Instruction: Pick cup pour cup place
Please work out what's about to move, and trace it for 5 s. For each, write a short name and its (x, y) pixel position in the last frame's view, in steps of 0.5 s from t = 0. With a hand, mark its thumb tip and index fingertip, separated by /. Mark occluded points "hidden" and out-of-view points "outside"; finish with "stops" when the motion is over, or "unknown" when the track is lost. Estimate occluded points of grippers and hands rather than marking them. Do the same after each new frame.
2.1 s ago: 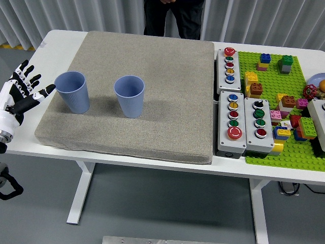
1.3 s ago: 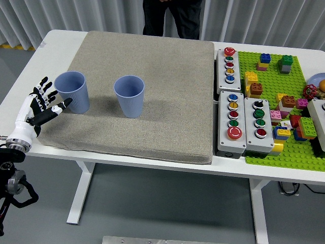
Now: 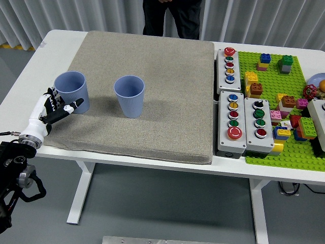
blue ribbed plastic cup: (73, 92) (73, 92) (74, 92) (74, 91) (74, 91) (74, 91) (74, 91) (73, 93) (58, 66) (81, 58) (89, 57)
white and black robot hand: (83, 100)/(64, 80) (88, 95)/(72, 81) (89, 94)/(74, 81) (90, 94)/(75, 80) (90, 94)/(74, 81) (90, 94)/(75, 81) (90, 94)/(74, 80) (88, 90)/(70, 80) (78, 72)/(55, 54) (98, 73)/(81, 45) (105, 74)/(92, 44)

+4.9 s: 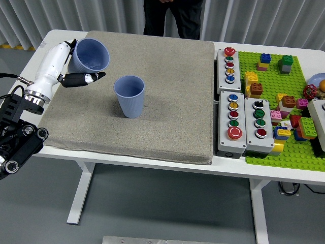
blue ribbed plastic cup: (88, 57) (92, 59) (93, 64) (97, 64) (101, 64) (103, 65) (105, 64) (106, 63) (105, 61) (104, 63) (104, 64)
white and black robot hand: (105, 74)/(90, 43) (108, 77)/(99, 45) (108, 82)/(102, 51) (111, 82)/(106, 50) (114, 82)/(110, 50) (116, 83)/(112, 51) (116, 82)/(114, 50) (116, 80)/(115, 49) (115, 79)/(114, 47) (115, 80)/(114, 49) (113, 81)/(114, 50)

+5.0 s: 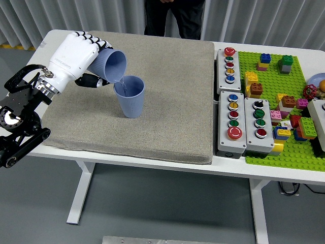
blue ribbed plastic cup: (104, 64) (105, 63) (105, 62) (107, 61) (106, 61) (106, 62) (110, 60) (114, 62) (113, 64) (105, 56) (84, 46)
white and black robot hand: (113, 81)/(114, 50) (113, 80)/(115, 49) (113, 79)/(115, 47) (114, 77)/(116, 46) (114, 78)/(116, 46) (114, 79)/(116, 47) (116, 77)/(119, 45) (119, 78)/(123, 47) (117, 80)/(122, 49) (113, 74)/(115, 41) (102, 61)/(84, 32)

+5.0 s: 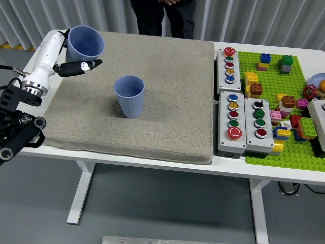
blue ribbed plastic cup: (84, 46) (49, 66) (55, 75) (57, 80) (66, 90) stops
white and black robot hand: (102, 61)/(84, 32) (66, 61)/(41, 55) (74, 72)/(50, 64) (75, 77)/(52, 70) (83, 87)/(60, 79) (84, 88)/(61, 79) (86, 88)/(62, 78) (86, 89)/(61, 77) (80, 94)/(52, 77) (67, 100)/(39, 80) (37, 73)/(11, 56)

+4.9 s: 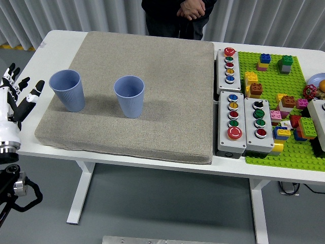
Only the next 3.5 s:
white and black robot hand: (43, 81)/(14, 64) (14, 39)/(1, 24) outside outside outside outside outside outside

